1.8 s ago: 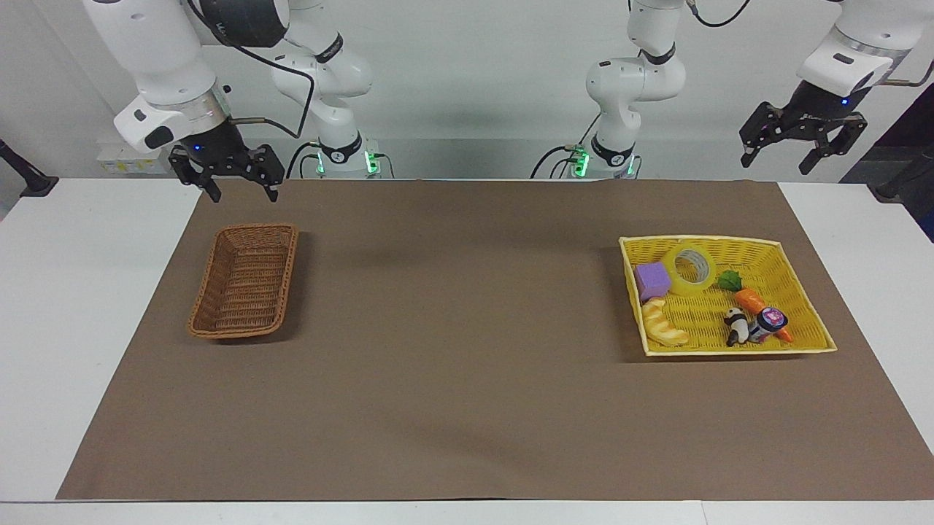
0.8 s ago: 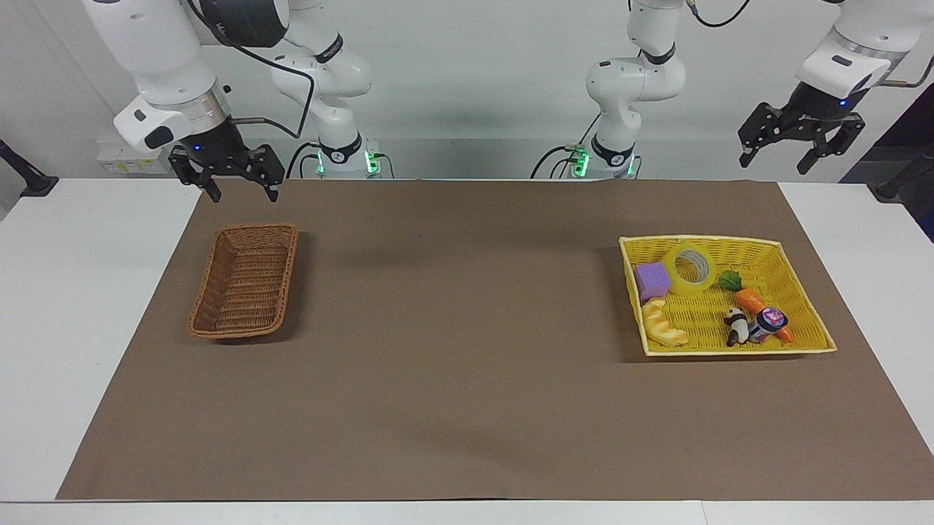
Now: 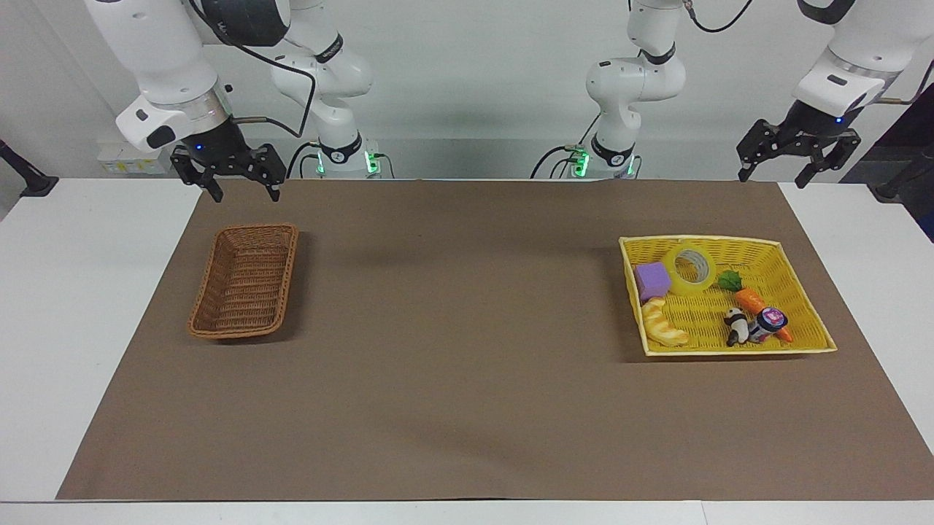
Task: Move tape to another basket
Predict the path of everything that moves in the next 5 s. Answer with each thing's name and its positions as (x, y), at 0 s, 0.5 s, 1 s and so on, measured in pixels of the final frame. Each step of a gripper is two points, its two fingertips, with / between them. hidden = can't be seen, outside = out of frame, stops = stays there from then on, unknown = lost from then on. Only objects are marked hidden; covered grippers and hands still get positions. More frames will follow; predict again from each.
yellow tape roll: (690, 267) (690, 267) (690, 267) (690, 267) (690, 267) (697, 258) (660, 249) (591, 251) (538, 252) (508, 251) (489, 249)
robot's left gripper: (745, 179)/(798, 184) (735, 227)/(782, 230) (712, 250)/(753, 253) (694, 270)/(732, 272) (701, 272)/(718, 273) (713, 268)/(721, 269) (682, 253)/(691, 255) (610, 256)/(618, 257) (553, 255)/(561, 256) (517, 247)/(525, 248) (508, 251)/(516, 252)
robot's right gripper: (222, 198)/(274, 197) (223, 198)/(276, 197) (222, 197)/(274, 197) (225, 198)/(276, 197) (274, 208)/(316, 199) (323, 222)/(361, 208) (370, 238)/(404, 223) (414, 242)/(444, 225) (433, 249)/(463, 234) (452, 251)/(482, 240) (460, 253)/(491, 243)

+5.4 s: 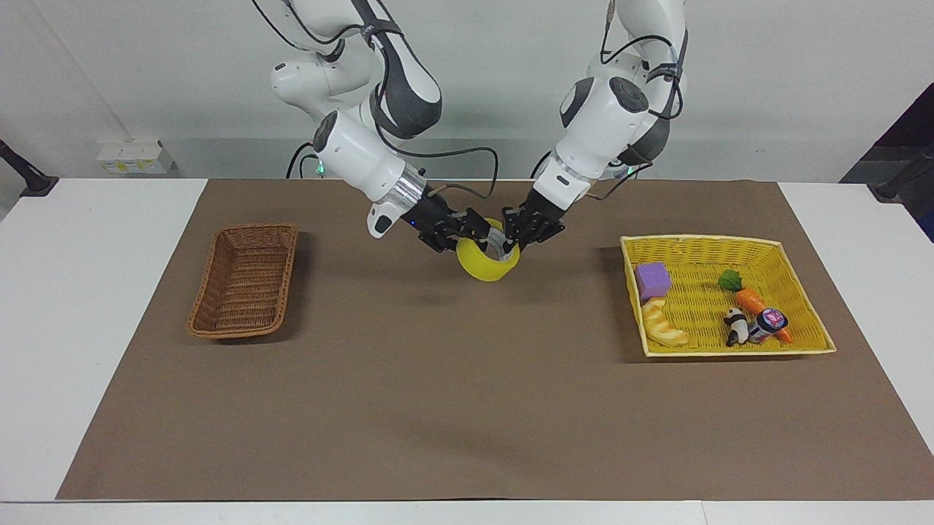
yellow tape roll: (487, 249) (488, 249) (488, 248) (481, 249) (462, 251) (422, 251) (359, 239) (304, 222) (266, 215) (251, 234) (243, 252)
robot's left gripper: (506, 252)/(514, 253) (505, 251)/(513, 252) (498, 246)/(532, 251) (531, 254)/(568, 257) (606, 262)/(647, 265) (704, 259)/(753, 266) (771, 208)/(830, 213) (776, 179)/(834, 185) (767, 175)/(823, 182) (750, 171)/(804, 176) (750, 167)/(805, 172)
robot's right gripper: (471, 255)/(488, 250) (473, 256)/(488, 251) (480, 256)/(480, 256) (475, 257)/(475, 257) (456, 260)/(456, 260) (418, 260)/(418, 260) (351, 248)/(351, 248) (290, 219)/(290, 219) (255, 219)/(255, 219) (236, 237)/(236, 237) (234, 253)/(234, 253)

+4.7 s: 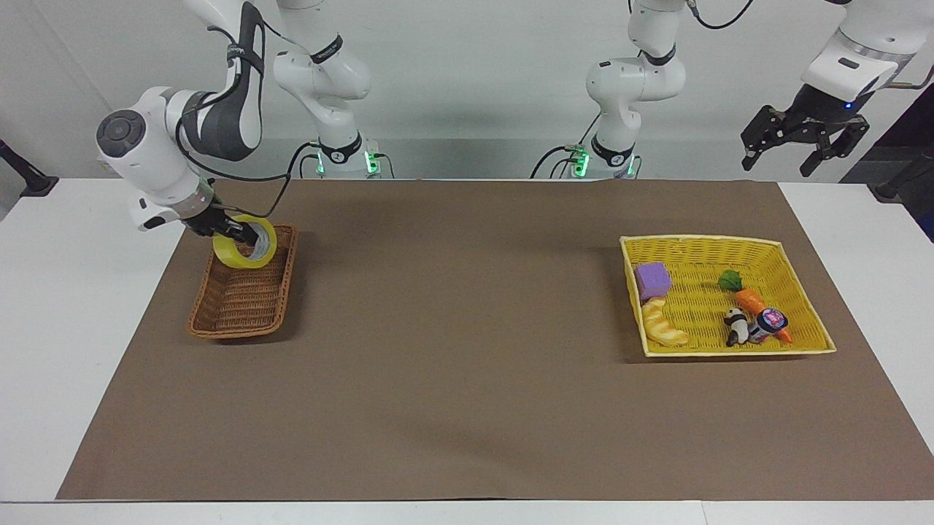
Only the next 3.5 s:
yellow tape roll: (245, 242) (241, 261) (242, 266) stops
robot's right gripper: (234, 243)/(234, 243) (230, 260)/(238, 261) (209, 256)/(247, 262) (198, 255)/(242, 261) (198, 257)/(248, 261) (214, 203)/(267, 204) (214, 172)/(269, 171) (221, 176)/(274, 173)

